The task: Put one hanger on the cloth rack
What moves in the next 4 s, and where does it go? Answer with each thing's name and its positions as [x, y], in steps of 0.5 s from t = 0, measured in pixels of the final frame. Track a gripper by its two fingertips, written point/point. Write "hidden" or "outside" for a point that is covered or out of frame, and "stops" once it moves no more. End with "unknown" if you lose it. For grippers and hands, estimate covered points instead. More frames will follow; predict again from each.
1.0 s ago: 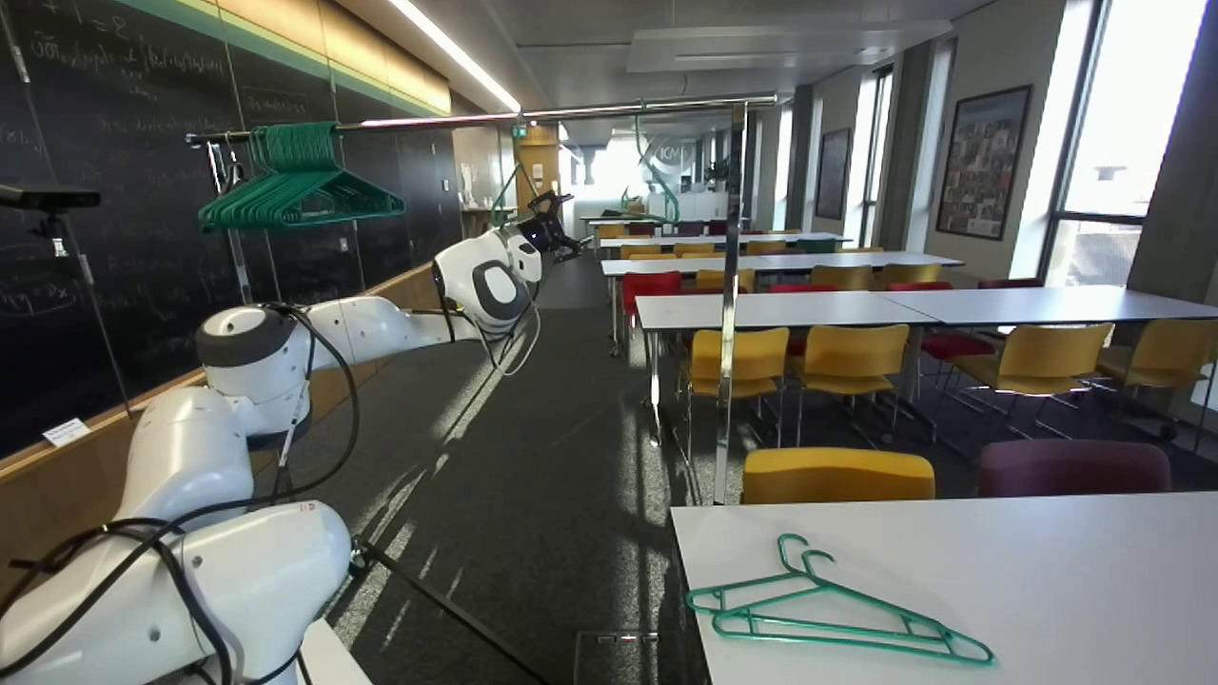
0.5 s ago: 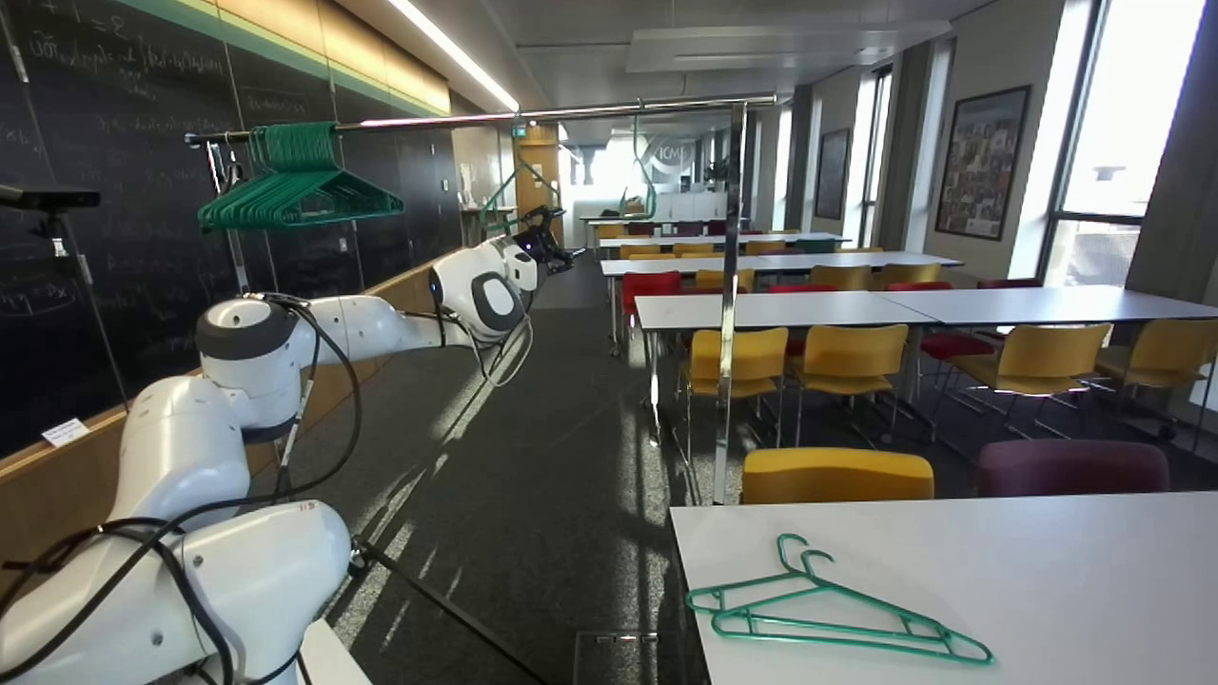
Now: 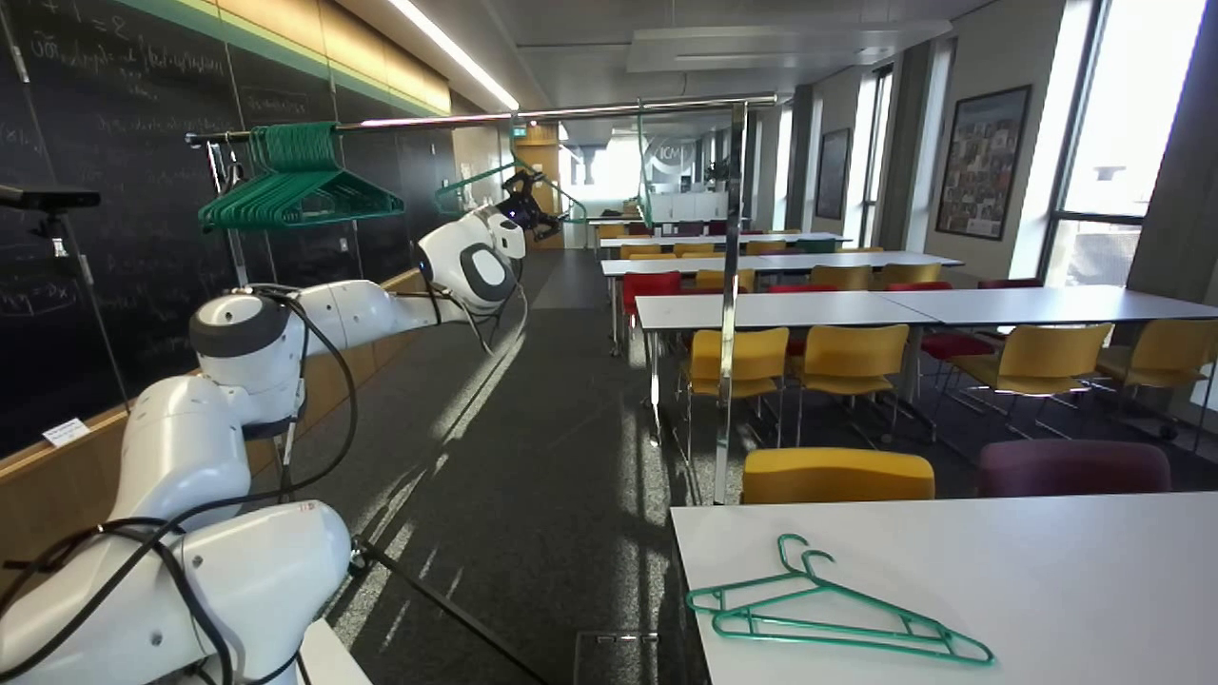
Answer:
gripper: [565, 208]/[543, 174] [562, 208]/[542, 174] [556, 231]/[547, 193] [566, 268]/[570, 233] [589, 334]/[606, 305] [612, 382]/[638, 357] [582, 408]/[613, 385] [543, 411]/[576, 390] [518, 417]/[554, 402]

